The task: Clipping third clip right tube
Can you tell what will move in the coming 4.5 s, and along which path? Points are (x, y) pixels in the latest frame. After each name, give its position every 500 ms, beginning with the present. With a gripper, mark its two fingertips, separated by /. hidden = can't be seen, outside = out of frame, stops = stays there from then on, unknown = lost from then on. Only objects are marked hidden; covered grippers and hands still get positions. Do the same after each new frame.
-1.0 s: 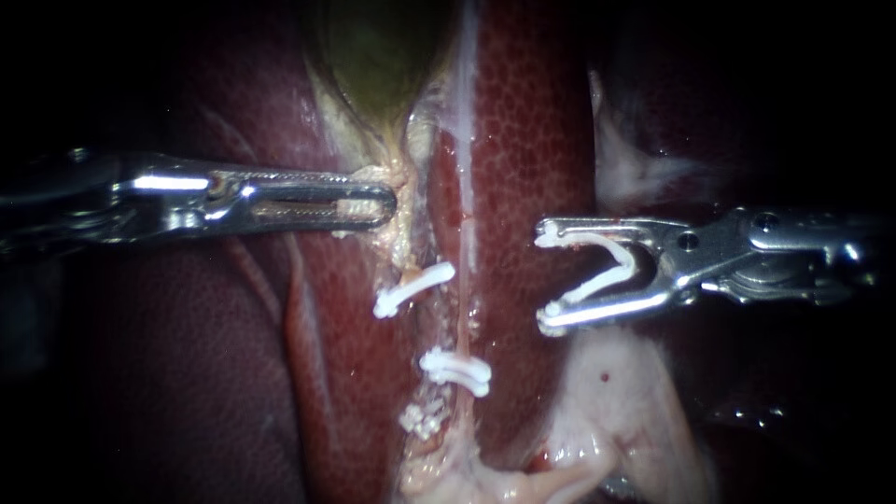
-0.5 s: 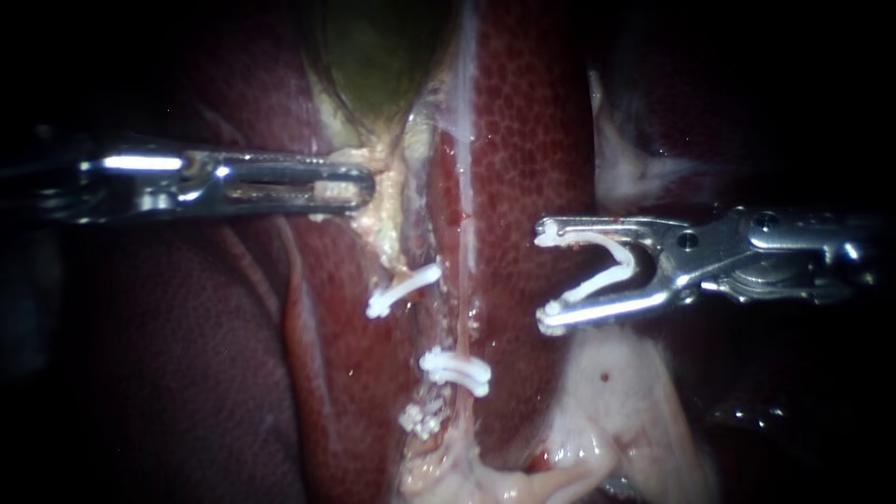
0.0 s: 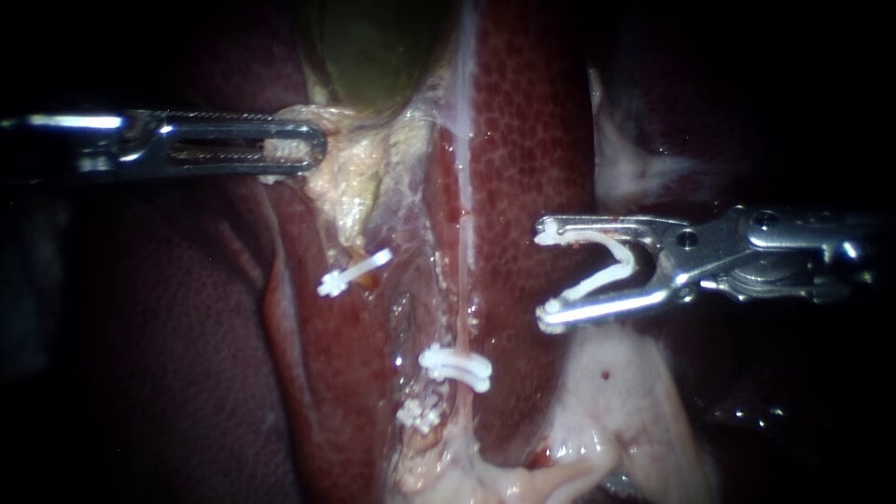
white surgical clip: (588, 269) (571, 277) (532, 286) (498, 307) (469, 315) (452, 308) stops
right gripper: (536, 225)/(538, 321) (522, 238)/(525, 330) (489, 250)/(485, 333) (459, 273)/(454, 349) (433, 281)/(421, 356) (413, 279)/(407, 343) (410, 286)/(406, 343) (410, 290)/(406, 340) (406, 298)/(403, 333) (403, 304)/(402, 326)

